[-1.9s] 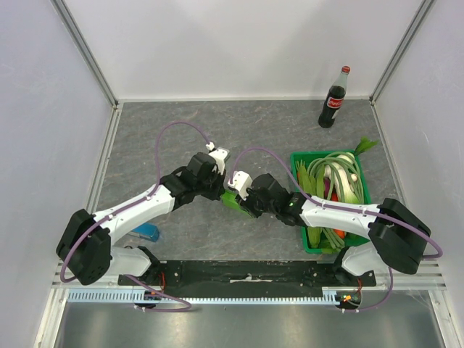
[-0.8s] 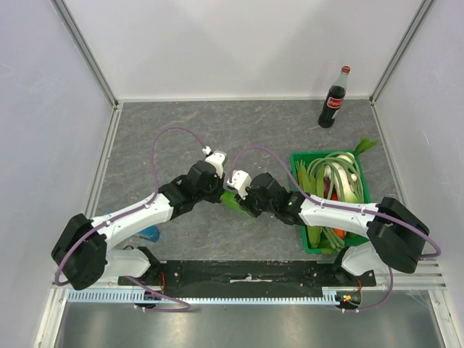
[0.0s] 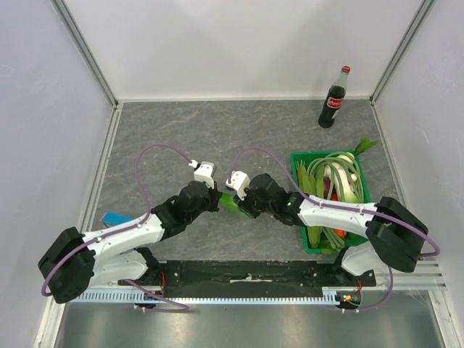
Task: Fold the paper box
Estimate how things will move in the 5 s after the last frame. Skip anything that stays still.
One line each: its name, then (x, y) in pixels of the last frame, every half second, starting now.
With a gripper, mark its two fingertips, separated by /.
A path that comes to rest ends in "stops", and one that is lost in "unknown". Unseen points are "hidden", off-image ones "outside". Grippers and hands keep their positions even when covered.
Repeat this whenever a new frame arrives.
green paper box: (236, 204) (236, 204) (236, 203) (231, 197) (231, 198) (233, 200) (233, 197) (233, 195) (232, 193) stops
robot's left gripper: (220, 194)/(220, 194) (219, 194)/(219, 194) (218, 194)/(218, 194) (213, 193)/(213, 193) (214, 195)/(214, 195) (220, 198)/(220, 198) (221, 196)/(221, 196) (218, 190)/(218, 190) (215, 188)/(215, 188) (207, 182)/(218, 184) (216, 175)/(220, 177)
robot's right gripper: (239, 207)/(242, 202) (239, 205)/(242, 201) (240, 204)/(243, 200) (241, 200)/(251, 190) (241, 200)/(252, 188) (242, 203)/(247, 195) (242, 203)/(247, 196) (240, 199)/(243, 193) (238, 196)/(241, 191) stops

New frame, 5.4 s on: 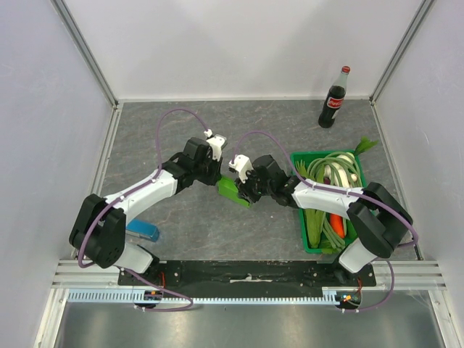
robot's left gripper: (218, 177)/(219, 177) (219, 177)/(219, 177) (216, 177)/(219, 178) (217, 176)/(218, 176) (219, 176)/(219, 176) (218, 177)/(218, 177) (217, 178)/(217, 178) (214, 182)/(214, 182) (213, 186)/(213, 186) stops
robot's right gripper: (239, 195)/(241, 191) (239, 195)/(241, 191) (238, 196)/(241, 192) (238, 196)/(241, 192) (238, 195)/(240, 191) (238, 196)/(240, 191) (238, 196)/(240, 191) (237, 196)/(239, 192) (237, 195)/(247, 184) (252, 193)/(263, 185) (250, 190)/(257, 186)

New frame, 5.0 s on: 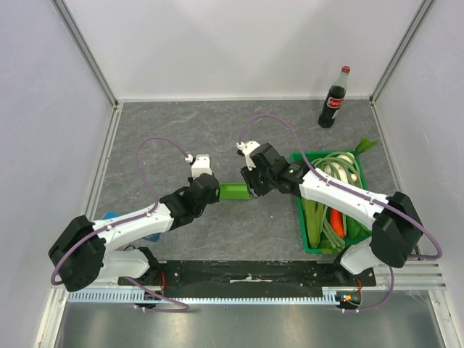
robot's left gripper: (212, 188)/(212, 188) (213, 188)/(213, 188) (211, 188)/(211, 188) (211, 190)/(211, 190) (213, 191)/(213, 191) (217, 196)/(217, 196) (212, 199)/(222, 202) (208, 181)/(216, 181) (225, 192)/(228, 192) stops
robot's right gripper: (250, 190)/(257, 186) (252, 187)/(253, 187) (247, 187)/(247, 187) (246, 197)/(246, 197) (243, 189)/(243, 189) (261, 192)/(264, 190) (259, 192)/(271, 185) (245, 185)/(251, 183) (237, 199)/(241, 198) (247, 197)/(256, 196) (255, 198)/(263, 198)

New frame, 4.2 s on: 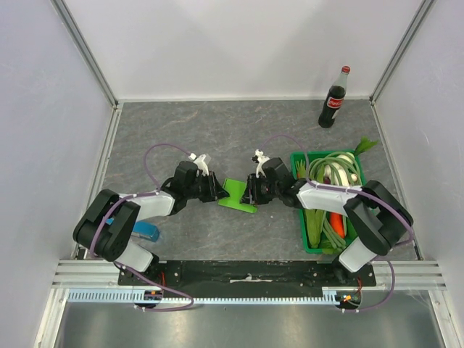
robot's left gripper: (226, 195)/(228, 195) (226, 194)/(228, 194) (224, 194)/(229, 193) (217, 188)/(230, 185) (231, 186)/(235, 184) (222, 188)/(224, 184) (222, 200)/(224, 195) (206, 195)/(211, 183) (210, 188)/(217, 189) (220, 178)/(224, 180) (221, 185)/(225, 187)
robot's right gripper: (241, 201)/(246, 200) (255, 195)/(265, 195) (257, 194)/(258, 194) (261, 192)/(261, 192) (261, 192)/(261, 192) (238, 204)/(251, 188) (239, 207)/(244, 197) (244, 204)/(247, 199) stops

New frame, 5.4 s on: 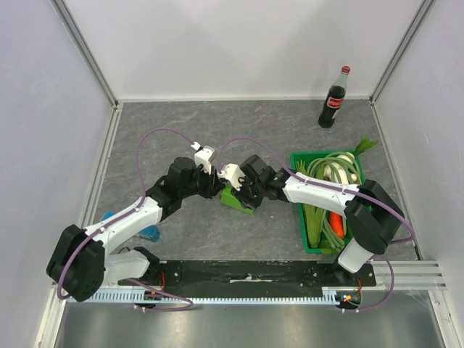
robot's right gripper: (243, 206)/(245, 201) (243, 205)/(245, 201) (244, 206)/(246, 201) (245, 207)/(247, 202) (245, 207)/(247, 203) (244, 205)/(248, 200) (241, 204)/(251, 191) (264, 200)/(272, 195) (266, 198)/(270, 194) (262, 192)/(264, 190) (265, 192)/(267, 190)

